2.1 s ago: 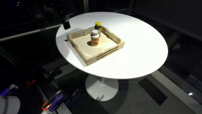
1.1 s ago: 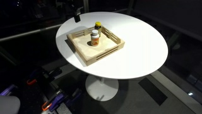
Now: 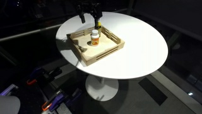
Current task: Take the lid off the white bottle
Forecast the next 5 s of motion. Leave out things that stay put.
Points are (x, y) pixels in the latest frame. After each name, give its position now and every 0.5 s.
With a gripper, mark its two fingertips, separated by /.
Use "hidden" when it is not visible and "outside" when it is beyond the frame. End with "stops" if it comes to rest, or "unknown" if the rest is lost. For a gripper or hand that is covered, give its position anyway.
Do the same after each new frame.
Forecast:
gripper: (96, 26)/(84, 24) (98, 32)/(87, 29) (100, 32)/(90, 29) (100, 33)/(91, 30) (100, 33)/(90, 31) (98, 34)/(92, 32) (98, 31)/(93, 30) (97, 31)/(91, 30) (96, 33)/(90, 32) (97, 34)/(91, 34) (100, 34)/(93, 35)

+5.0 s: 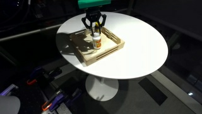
white bottle with orange label: (97, 42) (98, 39) (98, 38) (97, 39) (97, 41) (97, 43) (96, 41) (94, 39) (92, 36) (92, 38) (92, 41)
white bottle lid: (97, 35) (98, 32) (97, 30) (96, 32) (95, 33) (95, 35) (95, 34) (93, 31) (91, 29) (91, 31) (91, 34)
gripper: (100, 34)/(93, 35) (101, 31)/(95, 32) (101, 30)/(94, 31) (96, 35)/(91, 35) (97, 36)/(91, 35) (99, 35)/(93, 36) (99, 33)/(93, 35) (95, 30)/(89, 32) (95, 28)/(88, 29) (94, 32)/(88, 32) (95, 35)/(89, 34)

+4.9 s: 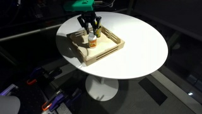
white bottle lid: (91, 34) (91, 34) (91, 33) (91, 33) (91, 32) (96, 30) (103, 33) (106, 39) (106, 42) (105, 43) (104, 46)
gripper: (95, 35)/(89, 34) (94, 36)/(89, 35) (92, 36)/(87, 35) (95, 35)/(89, 35) (95, 33)/(89, 33) (99, 30)/(93, 30) (107, 34)/(101, 33) (110, 41)/(105, 40) (109, 44)/(104, 42) (107, 44)/(103, 43) (108, 43)/(101, 41)

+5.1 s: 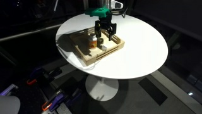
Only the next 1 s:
gripper: (110, 41)/(100, 38) (107, 30)/(96, 26) (101, 19)/(88, 15)

